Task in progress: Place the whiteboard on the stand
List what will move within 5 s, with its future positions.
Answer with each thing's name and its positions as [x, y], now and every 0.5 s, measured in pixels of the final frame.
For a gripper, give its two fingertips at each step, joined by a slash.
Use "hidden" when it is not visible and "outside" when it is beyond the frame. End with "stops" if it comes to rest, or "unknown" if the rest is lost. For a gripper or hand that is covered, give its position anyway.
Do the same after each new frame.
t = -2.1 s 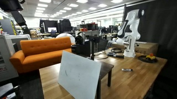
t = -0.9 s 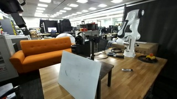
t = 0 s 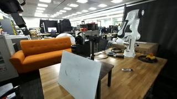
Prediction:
black two-finger gripper: [29, 37]/[27, 35] [29, 37]/[27, 35] [29, 36]/[27, 35] [29, 36]/[27, 34] [30, 35]/[28, 34] [34, 33]/[32, 33] [44, 34]/[39, 33] [56, 34]/[49, 35] [55, 36]/[57, 37] [54, 38]/[65, 40] [55, 39]/[70, 42]

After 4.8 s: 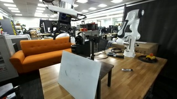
black two-finger gripper: [54, 40]/[70, 42] [56, 39]/[71, 41] [57, 39]/[72, 40] [64, 39]/[76, 42] [72, 40]/[81, 44] [71, 45]/[81, 48] [70, 49]/[81, 51] [69, 53]/[80, 54] [67, 56]/[79, 56] [66, 56]/[78, 57] [66, 58]/[77, 57]

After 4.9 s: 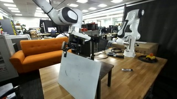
whiteboard: [78, 75] [78, 75] [77, 75] [75, 76] [73, 72] [67, 65] [68, 57] [69, 50] [73, 46] [80, 44] [85, 43]
black two-finger gripper: [65, 57]/[77, 57] [67, 59]/[76, 58] [71, 59]/[72, 59] [70, 60]/[72, 59] [68, 56]/[70, 55] [62, 47]/[64, 47] [63, 39]/[65, 38] [65, 32]/[66, 32] [69, 29]/[70, 29] [74, 28]/[76, 27] [78, 28]/[79, 27]

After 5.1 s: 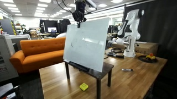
whiteboard: [86, 43] [88, 42] [89, 43] [90, 45] [89, 45] [89, 46] [89, 46] [90, 47] [92, 48] stops
black two-finger gripper: [79, 28]/[80, 27] [80, 27]/[81, 27] [82, 28]/[83, 28] [82, 30]/[83, 29] [82, 30]/[84, 30] [82, 30]/[84, 30] [80, 29]/[85, 30] [79, 28]/[88, 29] [79, 27]/[89, 27] [80, 26]/[90, 26] [80, 23]/[91, 23]

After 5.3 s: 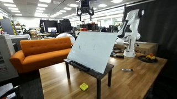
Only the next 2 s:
black two-finger gripper: [80, 21]/[91, 21] [76, 19]/[87, 19] [69, 21]/[81, 21] [63, 28]/[76, 29] [60, 37]/[72, 37]

